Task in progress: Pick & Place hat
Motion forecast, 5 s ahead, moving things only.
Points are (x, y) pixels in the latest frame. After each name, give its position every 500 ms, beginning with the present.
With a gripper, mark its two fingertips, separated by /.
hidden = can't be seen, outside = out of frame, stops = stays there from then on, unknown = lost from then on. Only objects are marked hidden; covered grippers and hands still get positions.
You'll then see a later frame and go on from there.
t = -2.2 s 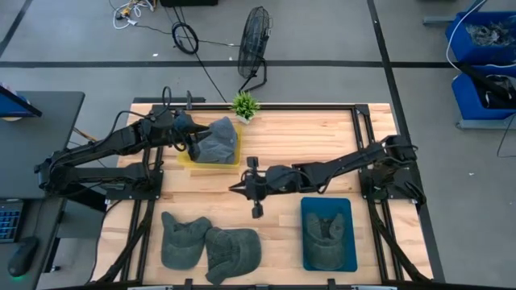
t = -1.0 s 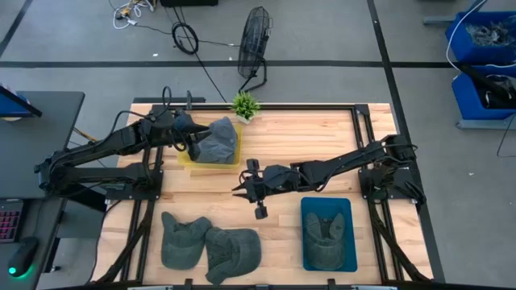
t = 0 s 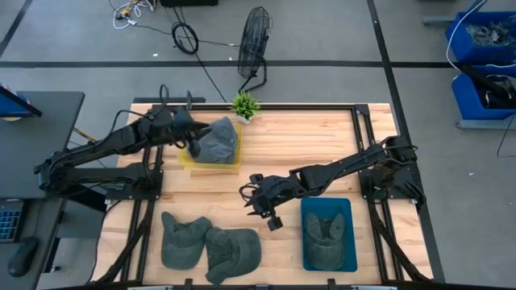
dark green cap: (232, 253) (232, 253) (232, 253) (232, 253) (232, 253) (230, 251) (242, 235) (250, 221) (252, 216) stops
robot's left gripper: (209, 126)/(211, 130) (209, 131)/(211, 136) (212, 170)/(211, 173) (213, 212)/(210, 220) (219, 234)/(218, 241) (219, 236)/(219, 238) (228, 220)/(228, 221) (236, 208)/(236, 208) (239, 212)/(239, 213) (236, 208)/(236, 209) (239, 208)/(239, 209)
robot's right gripper: (247, 214)/(245, 207) (248, 207)/(245, 200) (250, 206)/(248, 200) (252, 214)/(250, 208) (251, 215)/(250, 208) (251, 215)/(250, 208) (248, 244)/(244, 237) (246, 242)/(242, 237) (254, 227)/(249, 222) (263, 224)/(257, 223) (257, 220)/(252, 219)

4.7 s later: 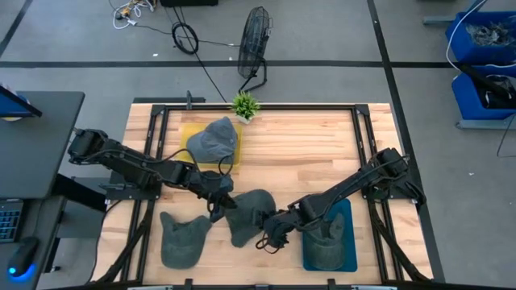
dark green cap: (249, 215) (250, 213) (254, 214) (265, 215) (297, 220) (327, 225) (323, 226) (318, 227) (312, 226) stops
blue plastic bin: (328, 234) (328, 234) (328, 234) (328, 234) (328, 234) (327, 234) (323, 232) (318, 230) (313, 228) stops
robot's left gripper: (236, 207)/(236, 207) (240, 209)/(240, 210) (241, 201)/(240, 206) (247, 186)/(246, 193) stops
robot's right gripper: (257, 223)/(252, 222) (256, 220)/(254, 219) (251, 228)/(251, 228) (254, 220)/(254, 219) (303, 221)/(303, 221) (323, 231)/(323, 231) (323, 223)/(323, 223) (314, 218)/(314, 218) (297, 221)/(297, 220) (298, 222)/(299, 221) (296, 231)/(299, 223)

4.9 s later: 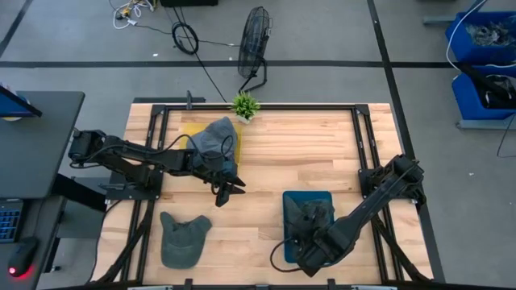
dark green cap: (310, 226) (309, 229) (309, 234) (310, 236) (310, 237) (306, 238) stops
dark green cap: (184, 242) (184, 242) (184, 242) (184, 242) (184, 242) (184, 242) (184, 242) (184, 242) (204, 227) (219, 219) (230, 217)
blue plastic bin: (310, 227) (310, 228) (310, 234) (310, 237) stops
robot's left gripper: (245, 186)/(245, 192) (245, 186)/(245, 192) (245, 186)/(245, 192) (243, 186)/(242, 192) (211, 209)/(209, 212) (193, 221)/(192, 224) (185, 231)/(183, 236) (181, 233)/(180, 241) (197, 233)/(197, 234) (224, 223)/(224, 223) (229, 215)/(229, 216)
robot's right gripper: (293, 233)/(296, 225) (316, 212)/(319, 208) (308, 227)/(308, 227) (311, 222)/(312, 222) (303, 221)/(304, 220) (304, 228)/(308, 222) (292, 225)/(296, 215) (270, 223)/(274, 213) (257, 212)/(261, 202) (252, 234)/(252, 225) (242, 218)/(241, 208)

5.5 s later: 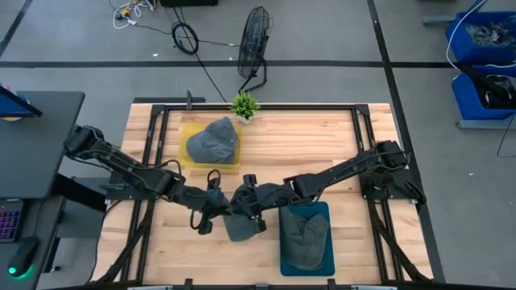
dark green cap: (241, 215) (238, 219) (239, 218) (265, 218) (302, 227) (304, 240) (303, 238) (301, 240) (301, 241) (300, 242) (296, 244)
robot's right gripper: (233, 212)/(232, 203) (238, 208)/(238, 202) (242, 211)/(242, 211) (265, 206)/(265, 206) (301, 219)/(301, 219) (307, 240)/(307, 240) (313, 237)/(313, 235) (313, 243)/(315, 237) (297, 234)/(300, 227) (295, 236)/(295, 235) (290, 237)/(290, 237)

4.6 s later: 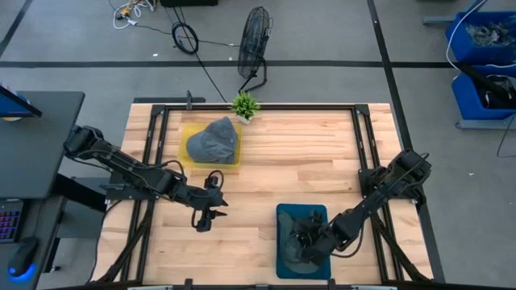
dark green cap: (302, 241) (299, 244) (299, 244) (299, 244) (298, 245) (310, 226) (312, 231) stops
dark green cap: (300, 242) (295, 245) (296, 245) (296, 245) (296, 246) (309, 229) (312, 233) stops
blue plastic bin: (303, 241) (299, 244) (299, 244) (299, 245) (298, 246) (310, 225) (312, 230) stops
robot's left gripper: (228, 206)/(227, 214) (228, 206)/(227, 214) (228, 206)/(227, 215) (228, 207)/(226, 215) (227, 207)/(226, 215) (228, 207)/(226, 215) (224, 202)/(223, 211) (189, 163)/(187, 174) (187, 155)/(187, 165) (177, 144)/(178, 153) (195, 166)/(194, 175)
robot's right gripper: (295, 236)/(295, 235) (288, 239)/(288, 239) (290, 248)/(290, 248) (297, 240)/(297, 240) (297, 241)/(297, 241) (308, 222)/(308, 222) (311, 225)/(312, 221) (314, 191)/(314, 186) (314, 195)/(313, 192) (319, 175)/(318, 172) (320, 175)/(320, 172)

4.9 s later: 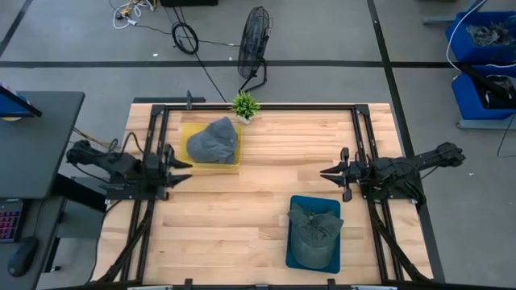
robot's left gripper: (192, 166)/(192, 174) (198, 158)/(198, 165) stops

